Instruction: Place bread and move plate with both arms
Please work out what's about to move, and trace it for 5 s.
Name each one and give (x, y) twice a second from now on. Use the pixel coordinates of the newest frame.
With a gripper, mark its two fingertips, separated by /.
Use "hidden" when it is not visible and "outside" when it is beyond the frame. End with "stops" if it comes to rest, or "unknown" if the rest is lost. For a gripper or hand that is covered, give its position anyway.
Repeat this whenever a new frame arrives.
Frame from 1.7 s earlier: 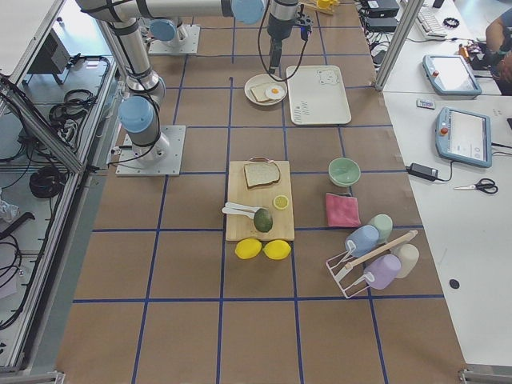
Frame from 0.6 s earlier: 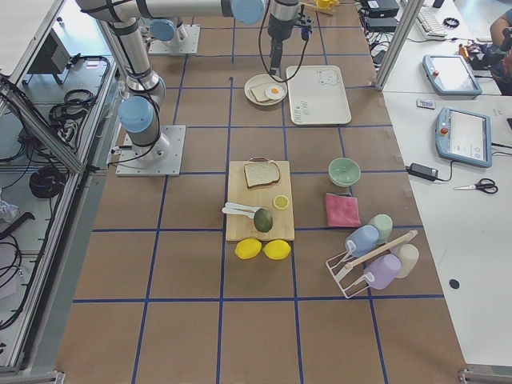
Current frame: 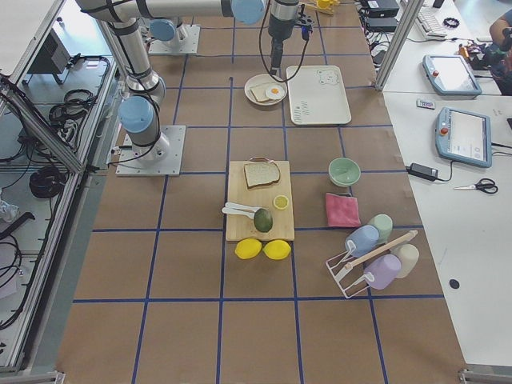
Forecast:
robot's left gripper: outside outside outside (268, 1)/(271, 11) (264, 37)/(268, 45) (261, 57)/(266, 66) (262, 69)/(267, 77) (262, 73)/(267, 80) (271, 58)/(277, 66) (272, 29)/(274, 40) (269, 16)/(270, 27)
robot's right gripper: (273, 59)/(273, 74) (273, 59)/(273, 74) (273, 59)/(272, 74) (273, 59)/(272, 75) (278, 74)/(275, 91) (276, 118)/(267, 134) (274, 142)/(266, 158) (277, 155)/(269, 167) (277, 159)/(270, 168) stops

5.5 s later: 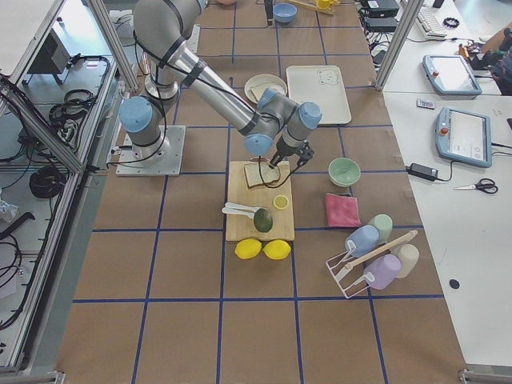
plain bread slice: (262, 174) (263, 173) (266, 164) (272, 142) (278, 108) (279, 91) (275, 90) (272, 88) stops
robot's right gripper: (273, 165)/(270, 167) (273, 164)/(272, 165) (275, 156)/(274, 157) (284, 127)/(283, 127) (291, 90)/(290, 91) (289, 76)/(288, 77) (281, 71)/(281, 71) (278, 73)/(277, 74) (279, 76)/(278, 76) (282, 74)/(277, 77) (291, 62)/(281, 72)

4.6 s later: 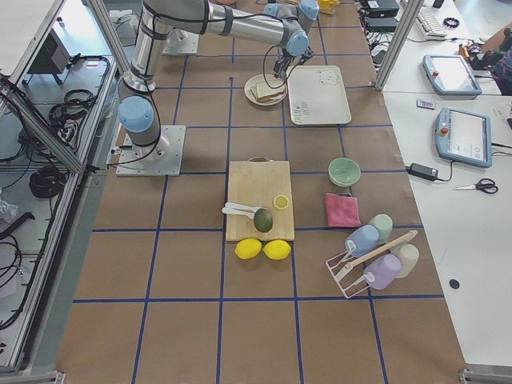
plain bread slice: (270, 89) (270, 89) (270, 89) (270, 89) (270, 89) (270, 89) (270, 89) (271, 90) (277, 88) (294, 79) (310, 70)
round cream plate: (266, 90) (266, 90) (266, 90) (266, 90) (266, 90) (266, 90) (266, 90) (267, 90) (273, 88) (290, 79) (306, 70)
robot's left gripper: (272, 11)/(274, 22) (271, 13)/(273, 24) (262, 33)/(265, 43) (257, 57)/(264, 65) (257, 71)/(264, 79) (257, 75)/(263, 82) (257, 75)/(262, 81) (258, 79)/(260, 81) (263, 76)/(263, 77) (275, 67)/(275, 67) (297, 59)/(297, 59)
robot's right gripper: (283, 73)/(276, 77) (293, 61)/(283, 72) (298, 57)/(295, 73) (286, 55)/(287, 70) (285, 55)/(285, 70) (282, 53)/(283, 69) (281, 53)/(282, 68) (275, 55)/(276, 71) stops

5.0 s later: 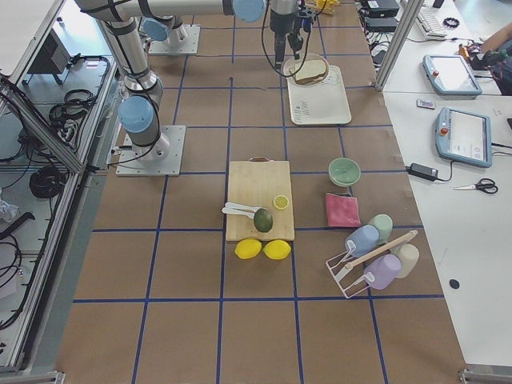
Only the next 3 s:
plain bread slice: (310, 70) (316, 78) (322, 86) (326, 90) stops
round cream plate: (306, 70) (313, 78) (319, 87) (322, 91) stops
robot's left gripper: (297, 59)/(297, 59) (311, 70)/(312, 71) (313, 79)/(313, 79) (317, 68)/(321, 71) (311, 25)/(314, 34) outside outside

